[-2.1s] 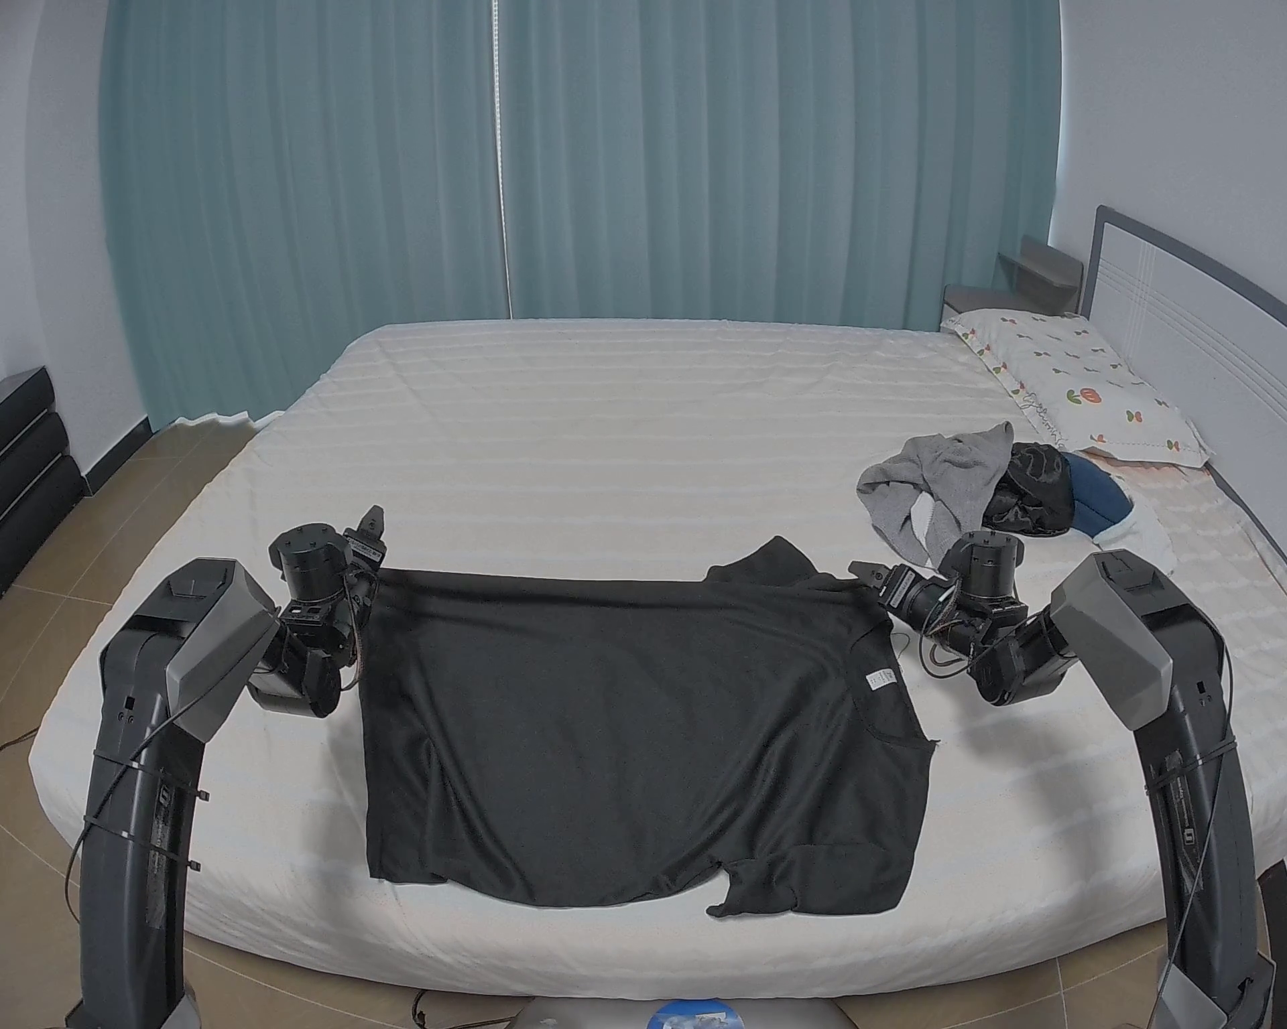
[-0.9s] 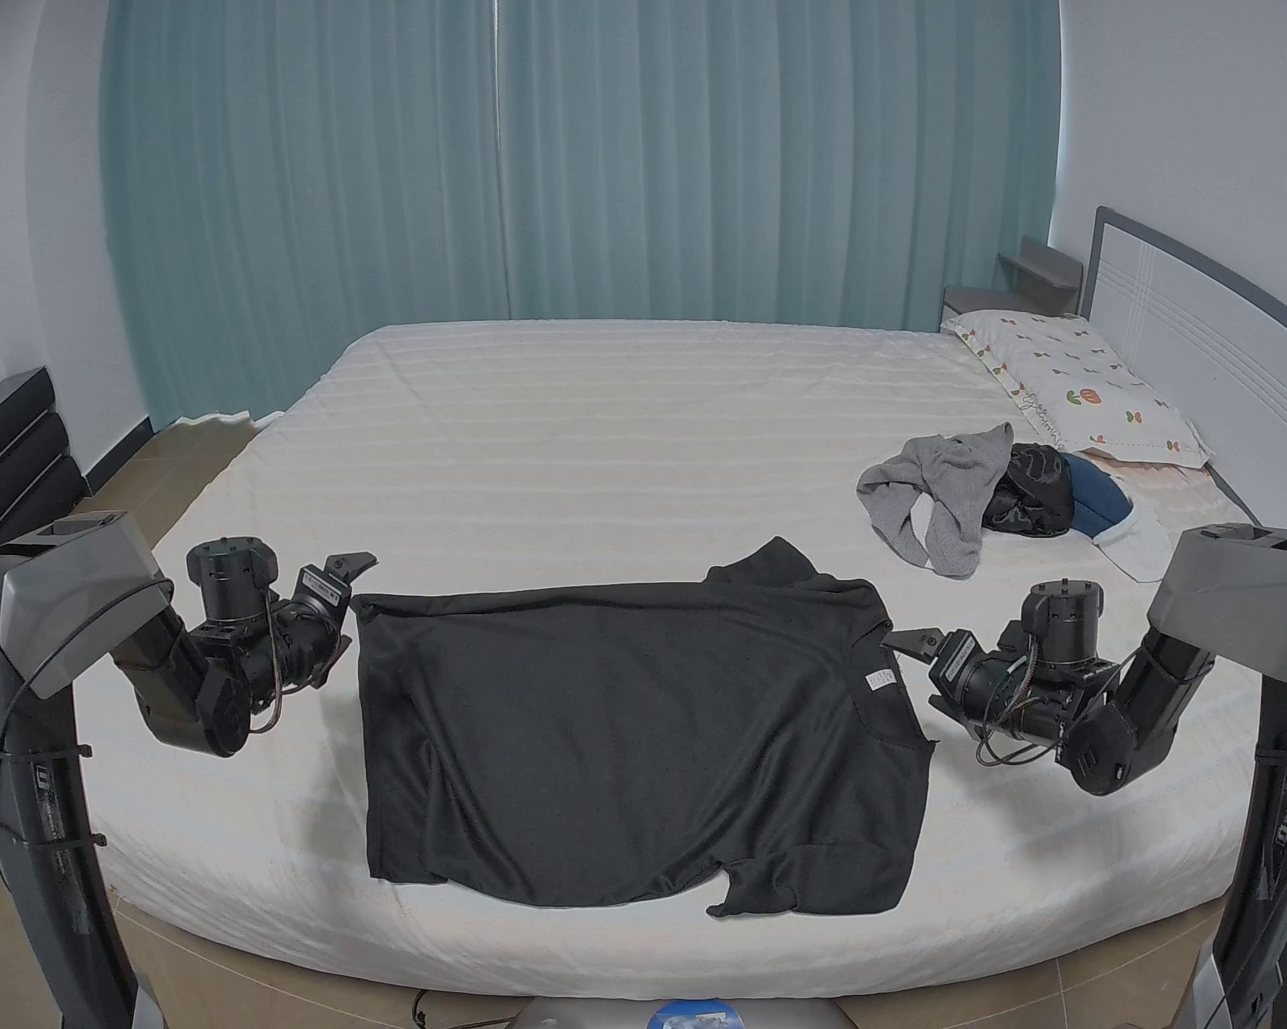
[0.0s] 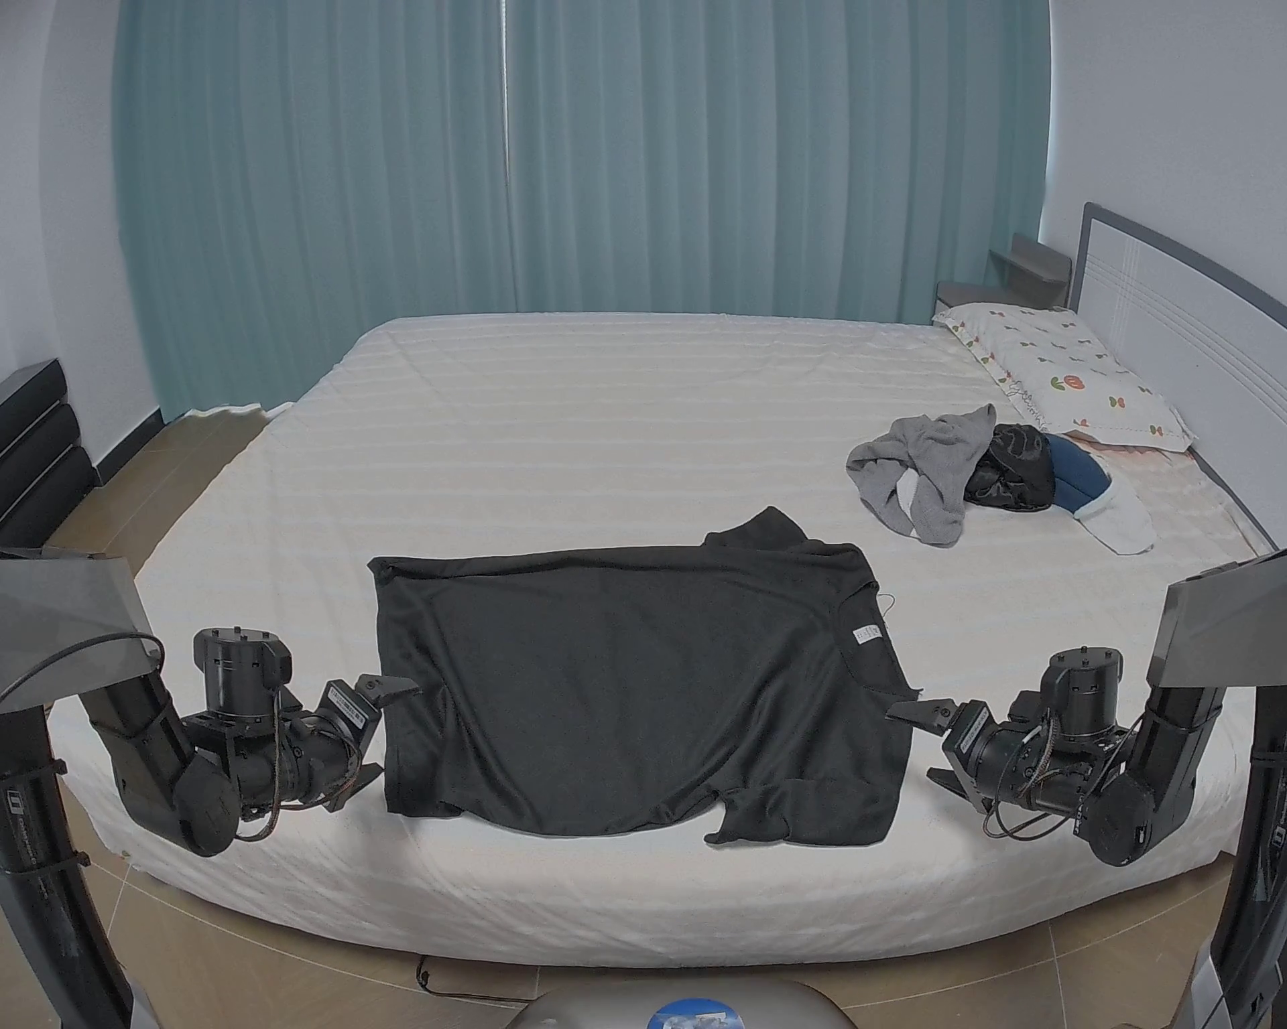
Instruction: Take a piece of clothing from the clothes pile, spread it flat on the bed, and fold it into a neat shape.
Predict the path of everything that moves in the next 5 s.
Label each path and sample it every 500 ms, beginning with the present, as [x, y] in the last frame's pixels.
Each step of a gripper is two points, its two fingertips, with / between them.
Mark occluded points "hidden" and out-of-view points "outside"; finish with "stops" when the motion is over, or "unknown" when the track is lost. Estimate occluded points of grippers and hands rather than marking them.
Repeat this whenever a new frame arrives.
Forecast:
black T-shirt: [650, 687] [650, 685] [650, 683] [648, 683] [644, 683] [640, 681] [636, 667] [631, 655] stops
robot's left gripper: [379, 768]/[416, 693] [383, 787]/[434, 724] [386, 790]/[437, 739] [386, 772]/[390, 769] [352, 767]/[356, 764] [320, 730]/[324, 728] [304, 710]/[307, 707] stops
robot's right gripper: [894, 705]/[932, 764] [888, 721]/[927, 777] [884, 727]/[924, 783] [877, 732]/[919, 785] [860, 725]/[904, 774] [884, 723]/[886, 726] [890, 632]/[892, 635] [868, 593]/[876, 603] [871, 601]/[909, 653] [827, 666]/[871, 716] [820, 693]/[842, 716]

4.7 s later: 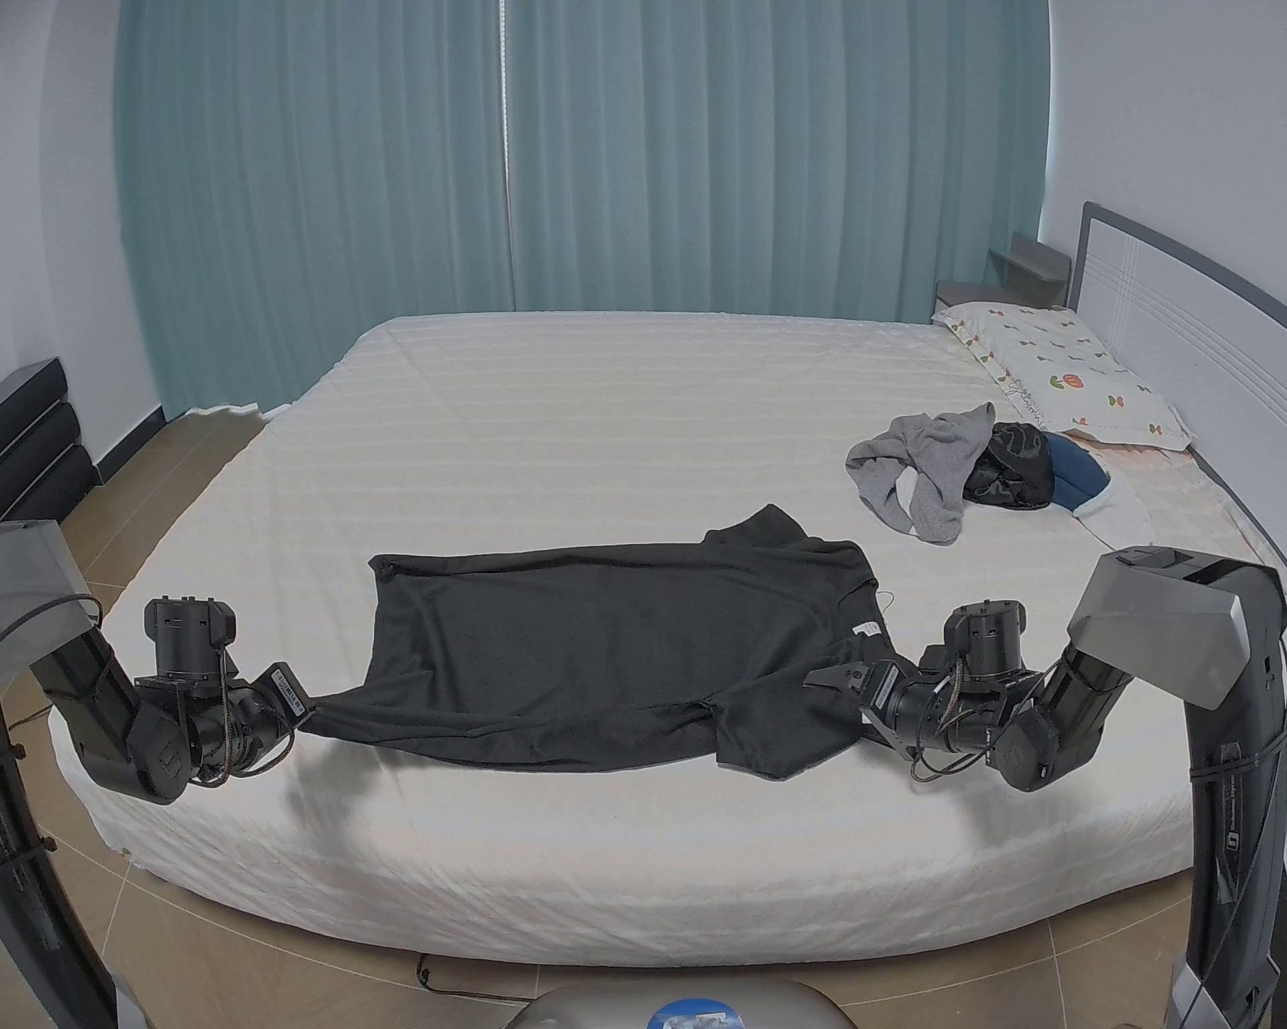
black T-shirt: [631, 655] [633, 656] [639, 661] [643, 673] [645, 695] [640, 709] stops
robot's left gripper: [300, 709]/[304, 706] [299, 711]/[303, 708] [282, 705]/[286, 702] [267, 731]/[270, 729] [265, 744]/[269, 742] [259, 780]/[299, 767] [252, 782]/[327, 754] stops
robot's right gripper: [810, 671]/[856, 720] [842, 705]/[845, 707] [903, 707]/[906, 710] [945, 764]/[948, 766] [957, 817]/[961, 817] [920, 855]/[968, 857] [904, 824]/[968, 837] [874, 795]/[936, 822] [888, 779]/[893, 782] [921, 788]/[924, 790] [874, 753]/[930, 790]

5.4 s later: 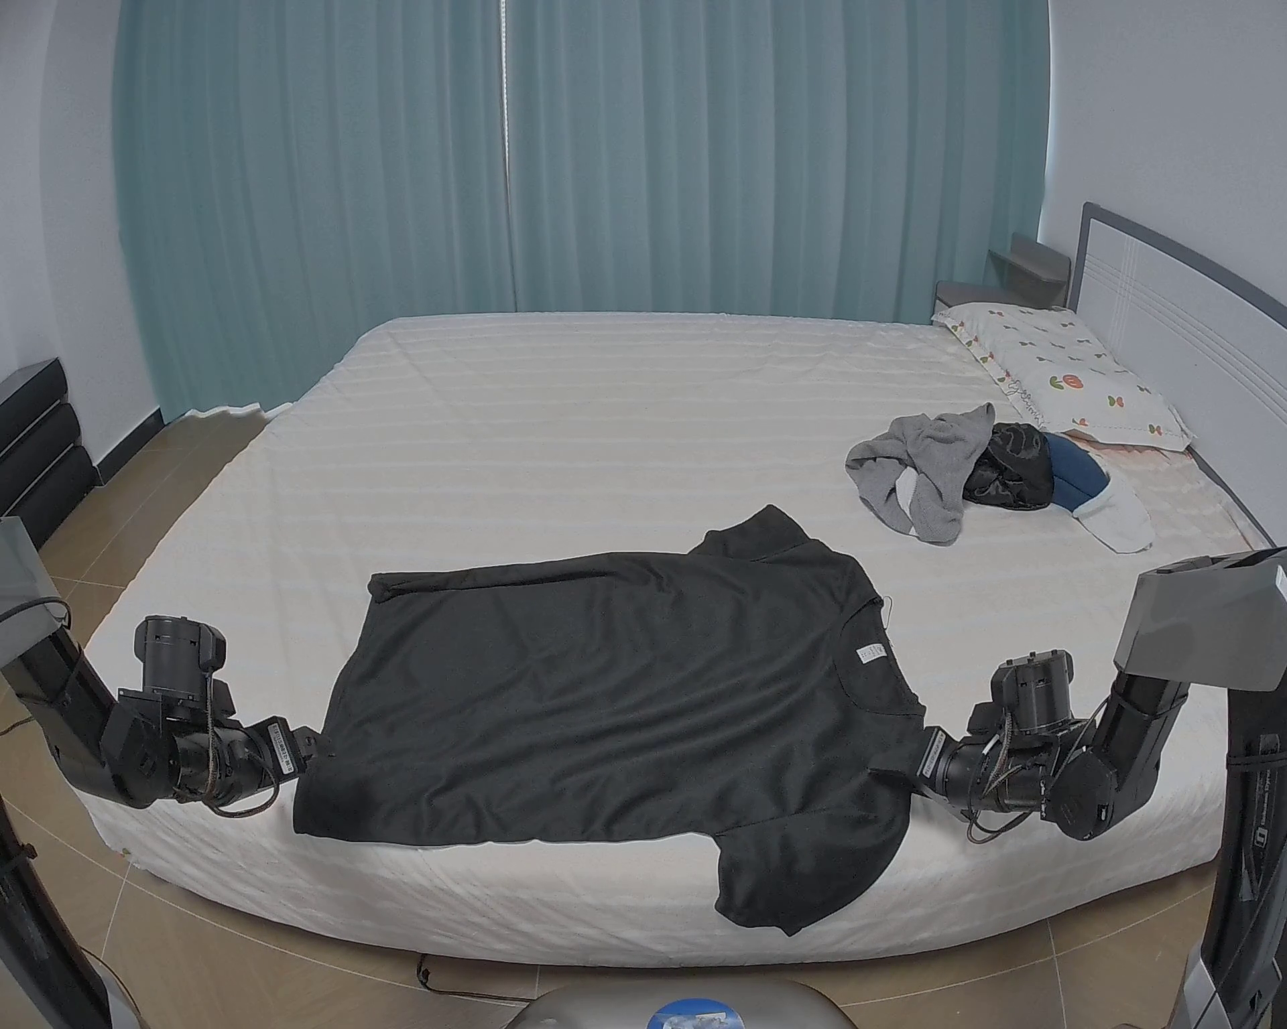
black T-shirt: [636, 714] [643, 716] [651, 719] [651, 719] [683, 722] [699, 736] [701, 773] [702, 791] [703, 800] stops
robot's left gripper: [255, 779]/[329, 750] [255, 780]/[329, 751] [256, 780]/[330, 749] [268, 773]/[339, 735] [274, 768]/[344, 728] [278, 767]/[348, 726] [289, 769]/[358, 726] [291, 768]/[360, 726] [296, 770]/[365, 727] [343, 712]/[403, 655] [397, 672]/[452, 621]
robot's right gripper: [880, 762]/[897, 775] [926, 787]/[930, 789] [943, 795]/[949, 797] [929, 725]/[979, 766] [936, 686]/[983, 733] [938, 675]/[982, 723] [936, 674]/[980, 723] [935, 676]/[979, 724] [933, 678]/[976, 728] [923, 678]/[960, 737] [916, 674]/[946, 737]

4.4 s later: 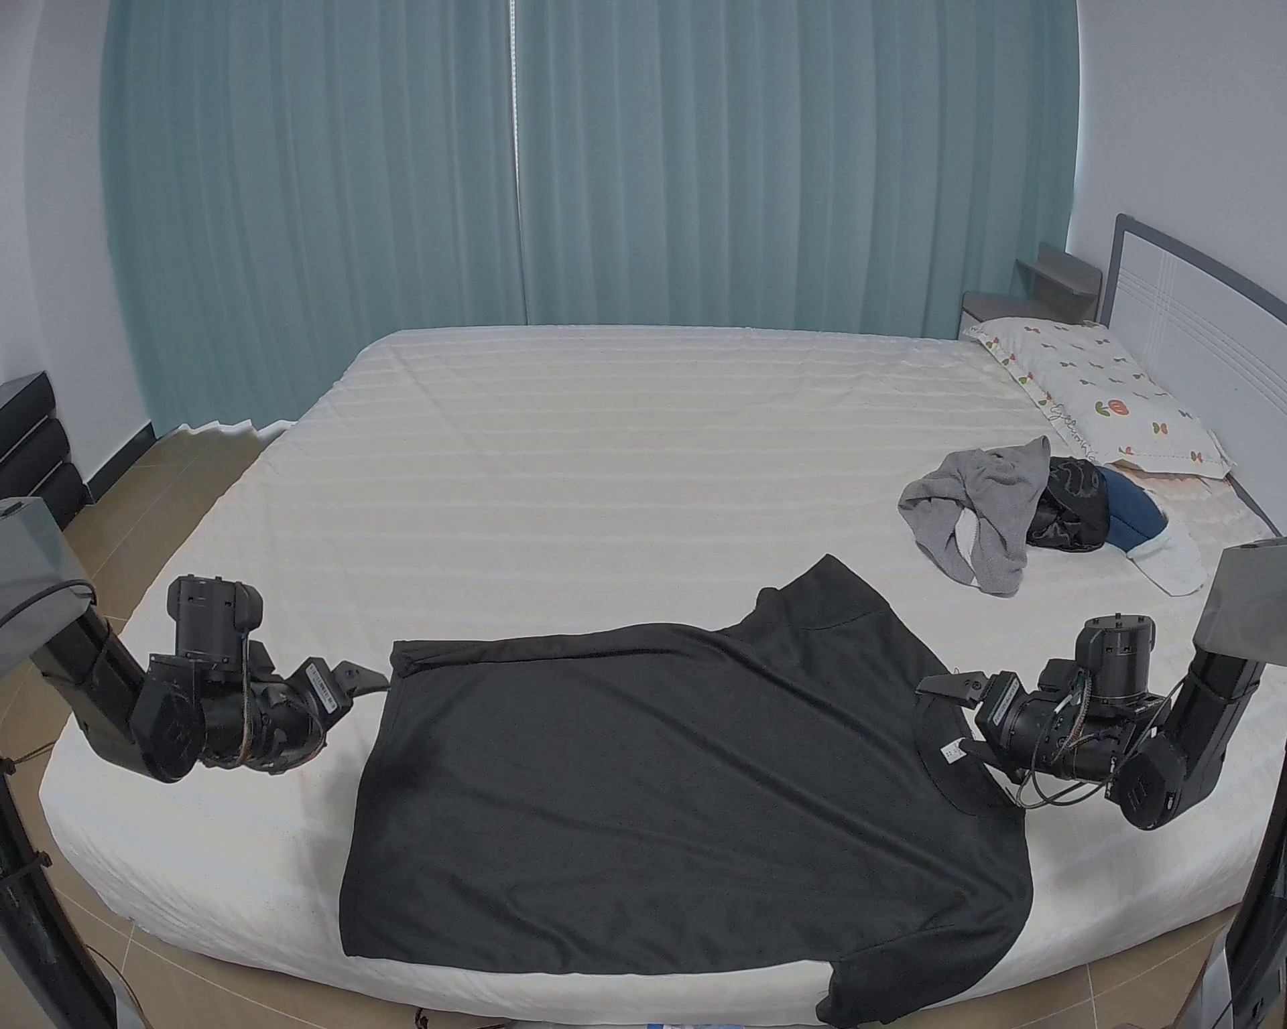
robot's left gripper: [330, 732]/[391, 676] [391, 671]/[447, 619] [419, 653]/[442, 625] [404, 610]/[406, 607] [395, 616]/[402, 604] [391, 663]/[425, 597] [391, 597]/[428, 534] [385, 624]/[428, 567] [419, 613]/[421, 610] [397, 599]/[400, 595] [391, 593]/[393, 590]
robot's right gripper: [924, 678]/[963, 735] [919, 668]/[949, 731] [908, 685]/[935, 750] [906, 681]/[932, 746] [910, 678]/[935, 741] [908, 679]/[929, 742] [906, 682]/[926, 743] [903, 693]/[923, 753] [910, 674]/[932, 734] [892, 622]/[925, 671] [860, 562]/[909, 599]

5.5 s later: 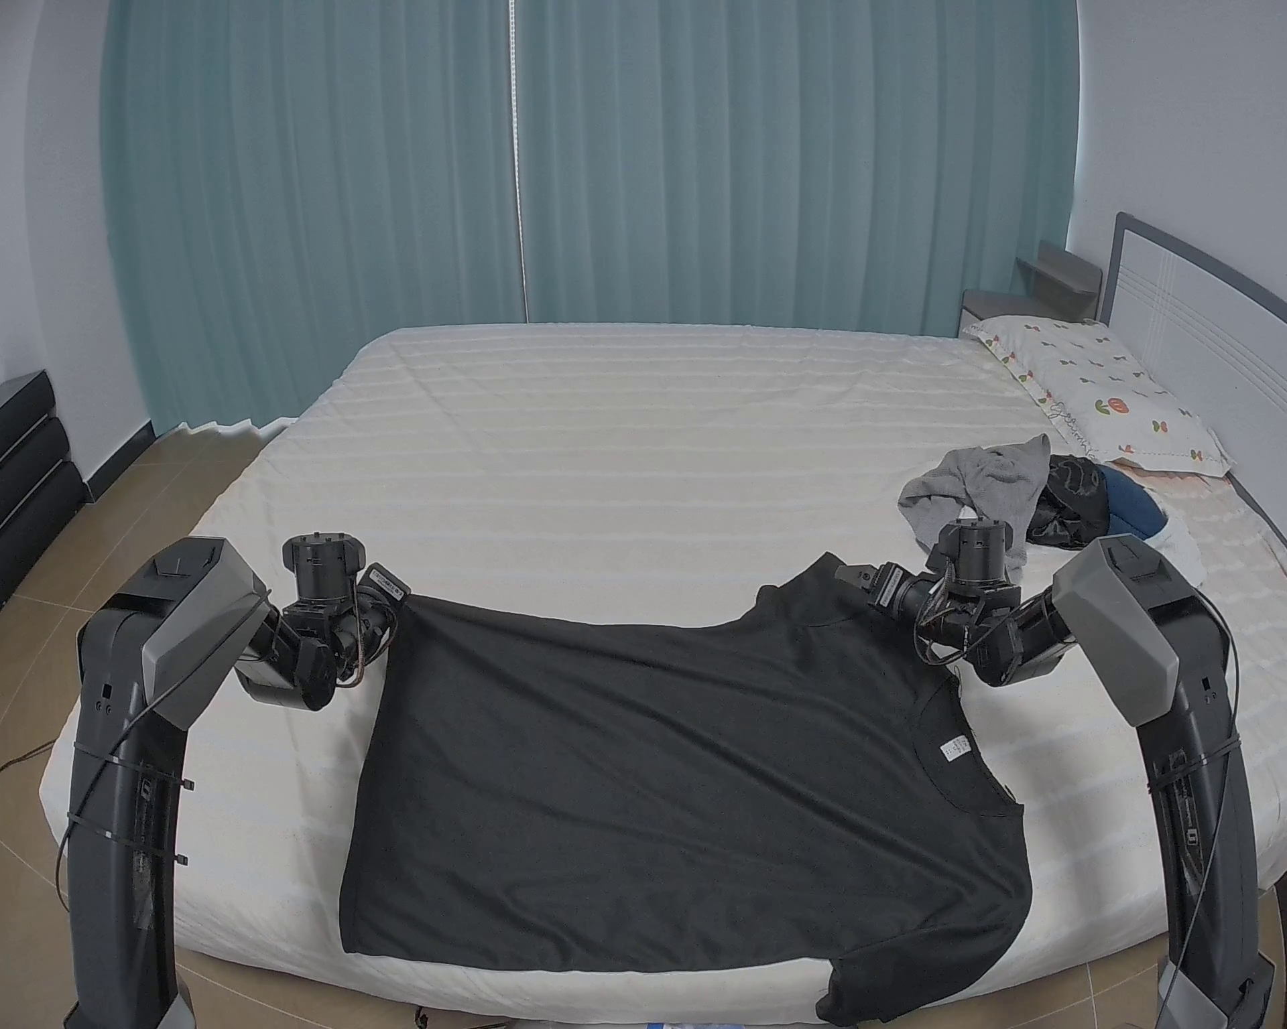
black T-shirt: [696, 798] [696, 798] [696, 795] [694, 775] [694, 765] [694, 771] [694, 778] [694, 778] [693, 774] [692, 747] [686, 705]
robot's left gripper: [390, 600]/[393, 597] [390, 602]/[393, 599] [391, 602]/[393, 599] [389, 584]/[391, 580] [389, 569]/[391, 566] [398, 587]/[400, 584] [382, 620]/[420, 561] [367, 613]/[406, 550] [373, 651]/[418, 581] [396, 788]/[447, 708] [398, 804]/[440, 718]
robot's right gripper: [845, 566]/[897, 599] [848, 567]/[899, 600] [882, 575]/[885, 577] [911, 510]/[914, 512] [917, 501]/[919, 503] [902, 547]/[905, 549] [886, 531]/[937, 566] [920, 549]/[968, 591] [964, 628]/[1008, 683] [995, 704]/[1027, 764] [992, 720]/[1024, 779]

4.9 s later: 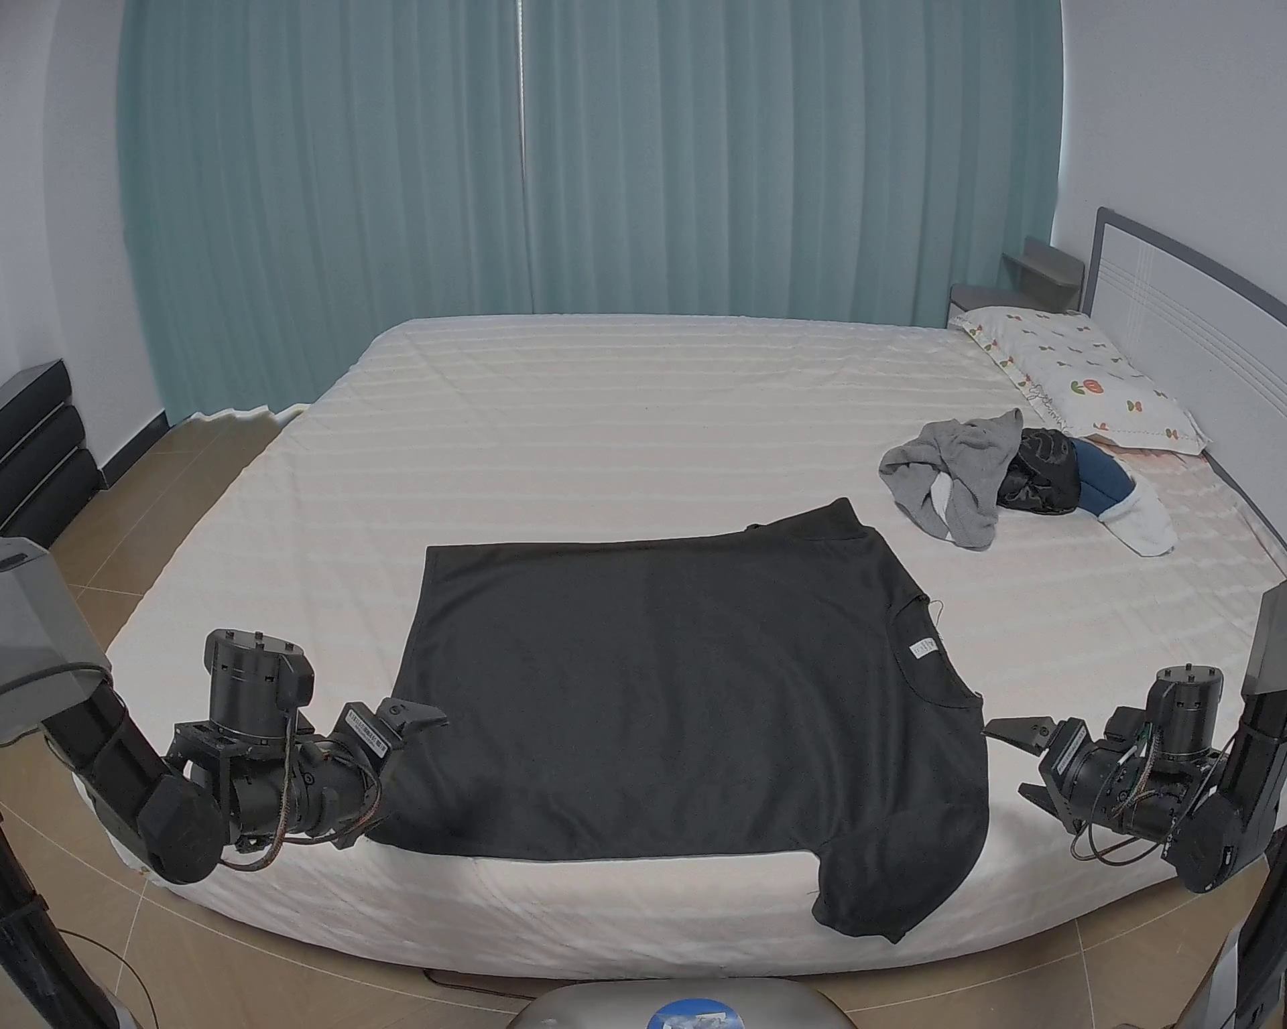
black T-shirt: [692, 705] [663, 705] [637, 709] stops
robot's left gripper: [396, 804]/[441, 719] [390, 811]/[432, 726] [320, 803]/[365, 738] [287, 829]/[344, 785] [309, 825]/[372, 787] [333, 818]/[338, 816] stops
robot's right gripper: [992, 720]/[1025, 779] [980, 725]/[1014, 783] [967, 733]/[1003, 789] [951, 751]/[988, 804] [950, 765]/[988, 817] [953, 764]/[991, 816] [940, 756]/[981, 804] [915, 741]/[958, 785] [921, 732]/[924, 734] [923, 696]/[926, 699] [909, 689]/[949, 734]

